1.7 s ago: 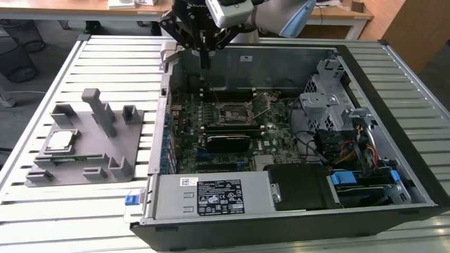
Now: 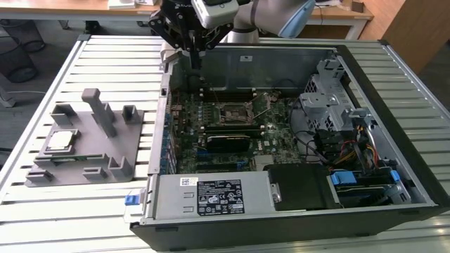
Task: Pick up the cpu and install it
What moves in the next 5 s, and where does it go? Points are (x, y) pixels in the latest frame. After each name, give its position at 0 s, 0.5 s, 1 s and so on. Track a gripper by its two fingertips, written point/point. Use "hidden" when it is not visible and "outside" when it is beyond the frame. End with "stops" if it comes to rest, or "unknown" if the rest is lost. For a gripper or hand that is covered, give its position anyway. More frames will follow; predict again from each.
gripper: (196, 71)/(195, 71) (192, 71)/(191, 71) (188, 71)/(187, 71) (185, 71)/(184, 71) (182, 72)/(182, 72) (180, 72)/(179, 72) (177, 72)/(177, 72) (174, 72)/(174, 72) (172, 73)/(172, 73) (169, 73)/(169, 73) (167, 73)/(166, 73)

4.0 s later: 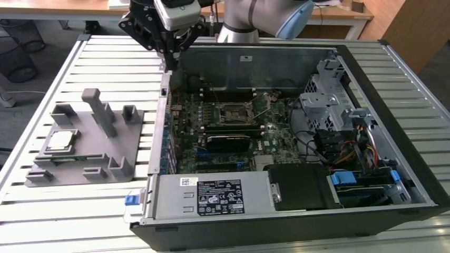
gripper: (172, 73)/(172, 73) (169, 73)/(169, 73) (167, 73)/(166, 73) (164, 73)/(164, 73) (162, 73)/(161, 73) (159, 74)/(158, 74) (156, 74)/(155, 74) (153, 74)/(153, 74) (151, 74)/(151, 74) (148, 75)/(148, 75) (145, 75)/(145, 75)

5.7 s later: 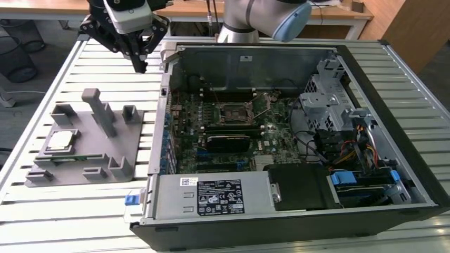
gripper: (142, 75)/(141, 75) (138, 75)/(138, 75) (135, 75)/(134, 75) (131, 75)/(131, 75) (128, 76)/(127, 76) (124, 76)/(124, 76) (120, 76)/(120, 76) (116, 77)/(115, 77) (112, 78)/(112, 78) (108, 80)/(108, 80) (105, 81)/(104, 81)

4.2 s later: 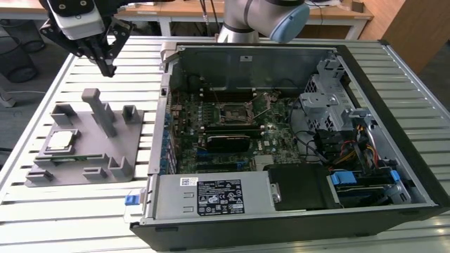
gripper: (111, 79)/(110, 79) (106, 81)/(106, 81) (103, 81)/(103, 81) (102, 82)/(101, 82) (97, 83)/(97, 83) (91, 83)/(90, 83) (85, 84)/(85, 84) (80, 86)/(80, 86) (76, 87)/(75, 87) (71, 89)/(71, 89) (67, 91)/(66, 91)

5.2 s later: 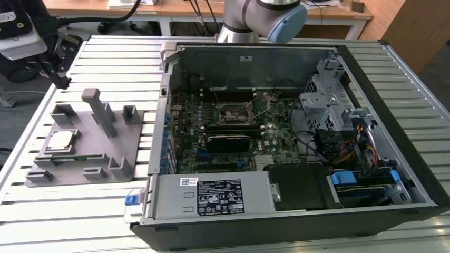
gripper: (65, 91)/(65, 91) (61, 92)/(60, 92) (56, 93)/(55, 93) (50, 93)/(50, 93) (46, 94)/(45, 94) (39, 95)/(38, 95) (32, 96)/(32, 96) (28, 96)/(28, 96) (26, 96)/(26, 96) stops

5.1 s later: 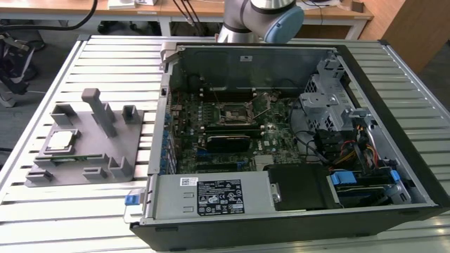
gripper: (22, 97)/(22, 97) (21, 97)/(21, 97) (20, 97)/(20, 97) (21, 98)/(20, 98) (20, 99)/(20, 99) (23, 102)/(15, 102) (30, 104)/(11, 104) (36, 105)/(8, 104) (40, 102)/(8, 102) (42, 106)/(11, 105) (45, 109)/(14, 109)

